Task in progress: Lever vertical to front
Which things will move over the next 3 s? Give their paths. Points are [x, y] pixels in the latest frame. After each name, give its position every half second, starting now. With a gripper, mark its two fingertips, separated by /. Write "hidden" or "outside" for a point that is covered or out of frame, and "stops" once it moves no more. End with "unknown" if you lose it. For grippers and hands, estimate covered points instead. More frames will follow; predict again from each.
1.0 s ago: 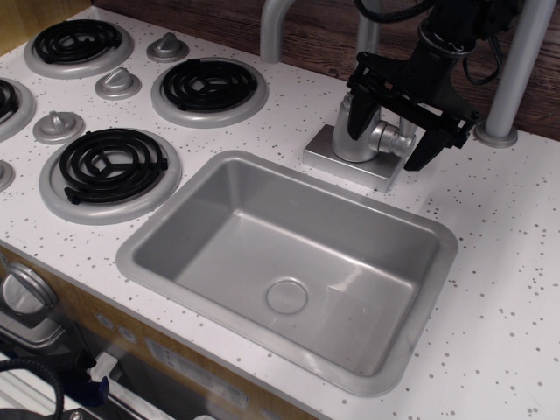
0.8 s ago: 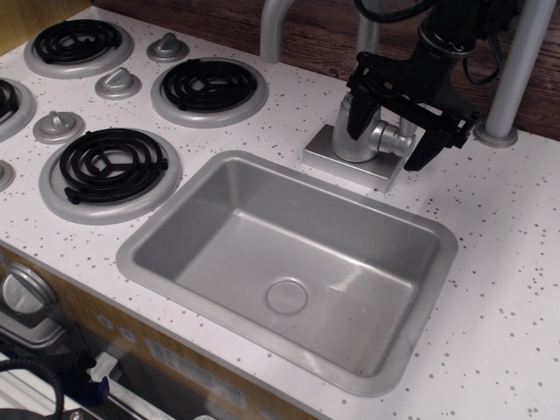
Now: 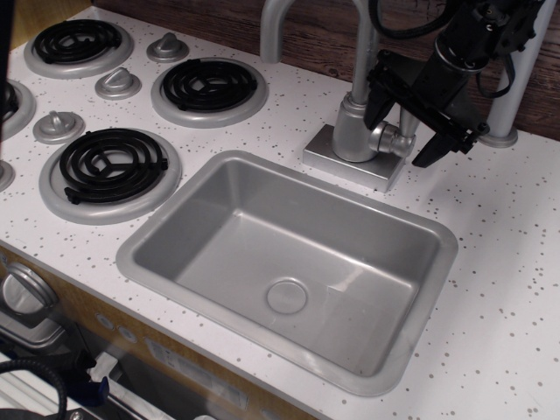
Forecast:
silver faucet lever: [409, 122] [409, 122] [409, 122] [404, 129] [396, 146] [391, 158] [390, 163]
black robot gripper: [368, 129]/[417, 165] [383, 105]/[425, 140] [396, 95]/[428, 125] [386, 115]/[412, 135] [372, 147]/[399, 165] [356, 166]/[390, 187] [334, 171]/[384, 200]

